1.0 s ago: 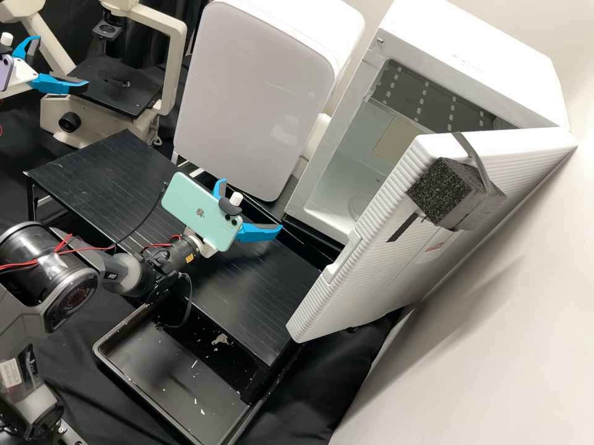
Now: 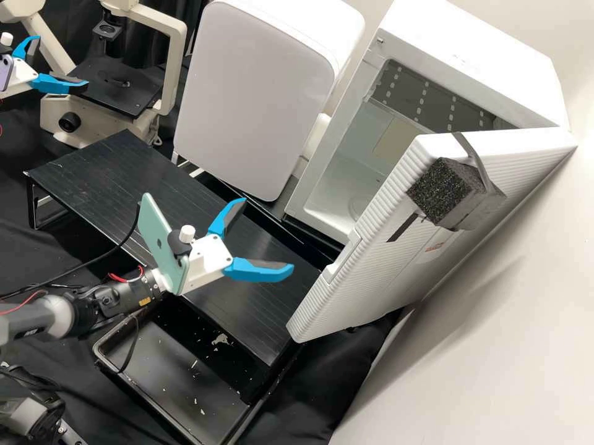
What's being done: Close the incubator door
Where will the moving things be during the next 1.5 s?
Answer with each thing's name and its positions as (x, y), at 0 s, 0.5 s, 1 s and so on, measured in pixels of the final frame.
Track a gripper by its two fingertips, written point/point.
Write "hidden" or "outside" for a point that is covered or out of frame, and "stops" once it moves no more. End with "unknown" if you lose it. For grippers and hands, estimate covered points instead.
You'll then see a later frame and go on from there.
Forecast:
robot's right gripper: (283, 283)/(242, 211) (287, 351)/(272, 264) (308, 374)/(301, 288) (313, 354)/(298, 266)

